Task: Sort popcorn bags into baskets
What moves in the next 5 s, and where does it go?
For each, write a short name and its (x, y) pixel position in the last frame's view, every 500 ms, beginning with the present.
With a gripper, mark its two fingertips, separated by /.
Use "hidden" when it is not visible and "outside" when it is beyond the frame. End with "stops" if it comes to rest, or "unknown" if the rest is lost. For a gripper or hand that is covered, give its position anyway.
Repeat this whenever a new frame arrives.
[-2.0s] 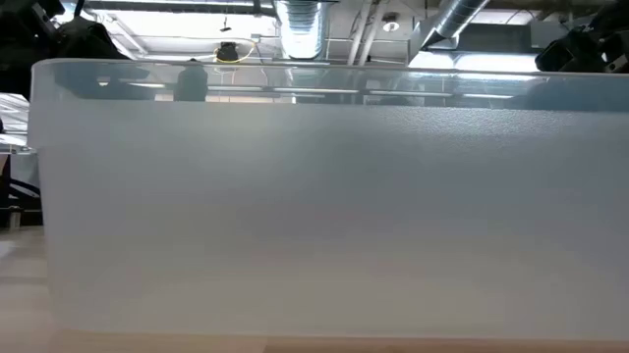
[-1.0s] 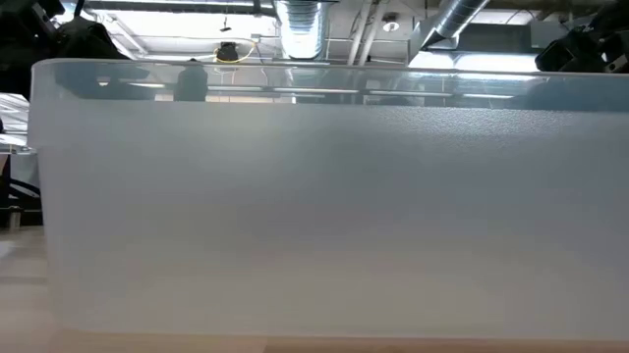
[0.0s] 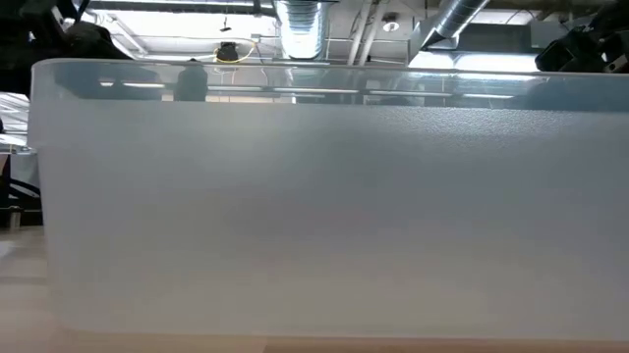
left gripper: (163, 84)/(160, 96) (166, 64)/(164, 80) (169, 44)/(169, 65) (175, 12)/(176, 38) (215, 13)/(207, 46) (223, 29)/(212, 61) (222, 37)/(208, 69) (221, 44)/(204, 78) (220, 52)/(200, 86) (257, 78)/(237, 105) (297, 119)/(272, 138)
right gripper: (493, 102)/(496, 110) (486, 66)/(487, 74) (479, 29)/(478, 38) (470, 0)/(467, 17) (482, 103)/(496, 118) (457, 162)/(486, 172) (455, 157)/(485, 167) (454, 152)/(483, 162) (452, 147)/(482, 157) stops

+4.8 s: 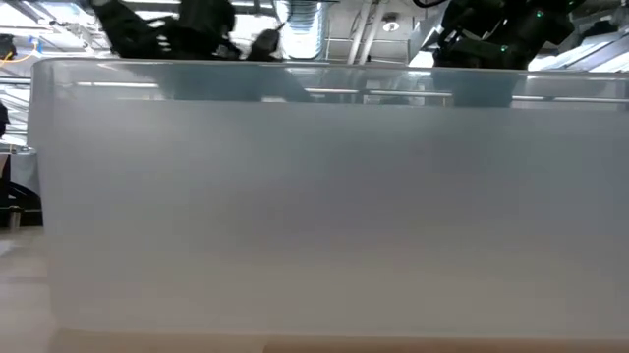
red and yellow popcorn bag: hidden hidden hidden hidden hidden hidden hidden (399, 36) (398, 7) (398, 1) (411, 2)
left gripper: (285, 106)/(261, 127) (314, 138)/(288, 153) (339, 165)/(311, 175) (351, 178)/(328, 185) (353, 180)/(342, 185) (354, 157)/(350, 161) (363, 100)/(360, 104) (373, 43)/(370, 47) (374, 4)/(371, 5) (374, 0)/(371, 0) (350, 0)/(352, 9)
right gripper: (454, 145)/(484, 155) (454, 145)/(484, 155) (454, 145)/(484, 155) (453, 145)/(483, 155) (449, 143)/(478, 153) (446, 123)/(470, 135) (447, 80)/(462, 97) (448, 36)/(454, 58) (430, 3)/(429, 21) (409, 0)/(407, 3) (427, 0)/(426, 0)

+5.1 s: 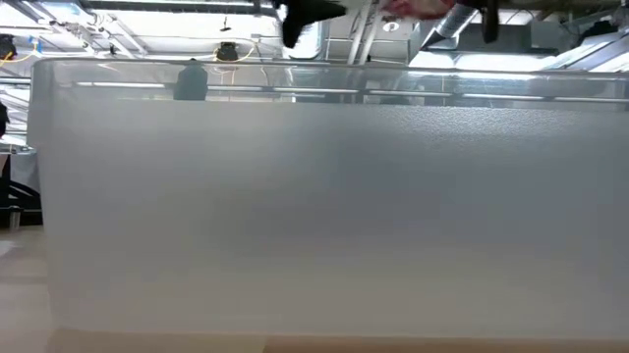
red and yellow popcorn bag: (415, 3) (374, 1) (335, 20) (302, 92) (270, 196) (258, 218) (261, 230) (292, 270) stops
left gripper: (344, 0)/(347, 11) outside outside (242, 0)/(244, 0) (232, 0)/(236, 0) (234, 0)/(239, 2) (228, 0)/(230, 14) (204, 76)/(179, 98) (189, 147)/(152, 159) (192, 172)/(157, 180) (197, 163)/(180, 170)
right gripper: (432, 0)/(431, 0) (414, 0)/(414, 0) (389, 6)/(390, 9) (346, 46)/(348, 54) (290, 126)/(295, 131) (285, 137)/(295, 145) (319, 108)/(354, 142) (344, 0)/(362, 40) (362, 0)/(380, 6) (360, 0)/(378, 13) (349, 9)/(367, 28)

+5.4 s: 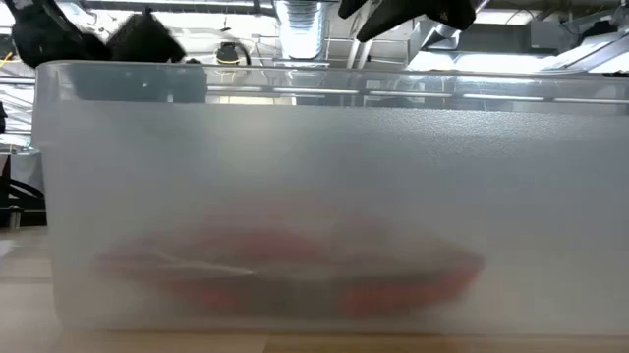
red and yellow popcorn bag: hidden (253, 57) (248, 42) (246, 29) (246, 25) (294, 11) (458, 20) (550, 66) (555, 111) (563, 182) (573, 271)
left gripper: (201, 157)/(198, 161) (214, 83)/(211, 87) (218, 46)/(215, 51) (220, 33)/(215, 42) (224, 28)/(217, 42) (226, 11)/(226, 34) (225, 0)/(231, 30) (226, 5)/(229, 35) (227, 11)/(227, 41) (228, 14)/(228, 44) (226, 35)/(218, 64)
right gripper: (340, 16)/(358, 40) (311, 5)/(324, 29) (289, 0)/(294, 29) (280, 5)/(284, 33) (274, 13)/(276, 30) (312, 6)/(314, 11) (472, 0)/(475, 0) (537, 29)/(541, 33) (511, 67)/(515, 75) (515, 117)/(536, 128) (506, 117)/(541, 144)

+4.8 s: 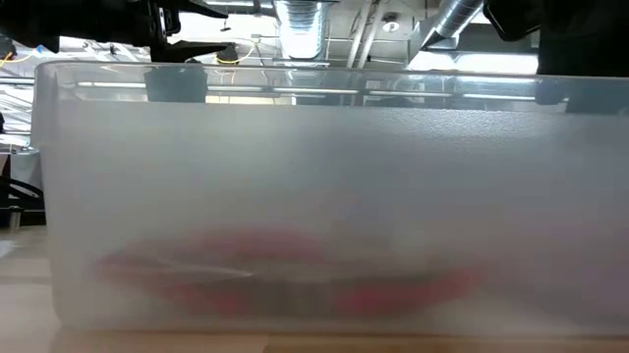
red and yellow popcorn bag: (575, 265) (570, 281) stops
brown wrapped popcorn bag: hidden hidden hidden hidden hidden hidden (274, 24) (270, 7) (268, 3) (299, 7) (313, 21)
left gripper: (229, 17)/(229, 46) (222, 62)/(201, 91) (214, 127)/(182, 143) (234, 165)/(200, 175) (230, 180)/(220, 183) (246, 116)/(241, 120) (246, 19)/(242, 25) (246, 2)/(243, 8) (248, 0)/(245, 4) (249, 0)/(251, 4) (251, 0)/(255, 4)
right gripper: (526, 172)/(570, 191) (477, 34)/(498, 74) (453, 33)/(468, 74) (447, 40)/(465, 76) (442, 41)/(461, 76) (392, 19)/(414, 55) (340, 0)/(347, 17) (316, 0)/(320, 15) (300, 0)/(302, 0) (327, 0)/(329, 0) (343, 6)/(345, 8)

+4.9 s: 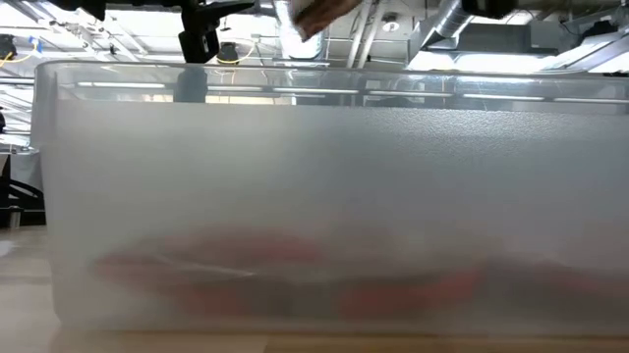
brown wrapped popcorn bag: (324, 10) (267, 65) (246, 162) (262, 192) (275, 216) stops
brown printed popcorn bag: hidden hidden hidden hidden hidden hidden hidden hidden (262, 56) (268, 35) (289, 20)
left gripper: (251, 0)/(255, 4) (251, 0)/(255, 2) (250, 0)/(255, 11) (235, 74)/(220, 87) (224, 134)/(194, 148) (224, 143)/(204, 153) (224, 152)/(214, 158) (228, 120)/(224, 124) (231, 53)/(228, 59) (226, 27)/(225, 37) (223, 5)/(227, 26)
right gripper: (349, 0)/(351, 0) (319, 31)/(322, 39) (329, 83)/(334, 91) (371, 37)/(378, 54) (404, 0)/(412, 25) (399, 0)/(406, 27) (393, 0)/(400, 30) (376, 0)/(382, 31) (331, 0)/(336, 39) (299, 1)/(303, 41) (309, 3)/(311, 15)

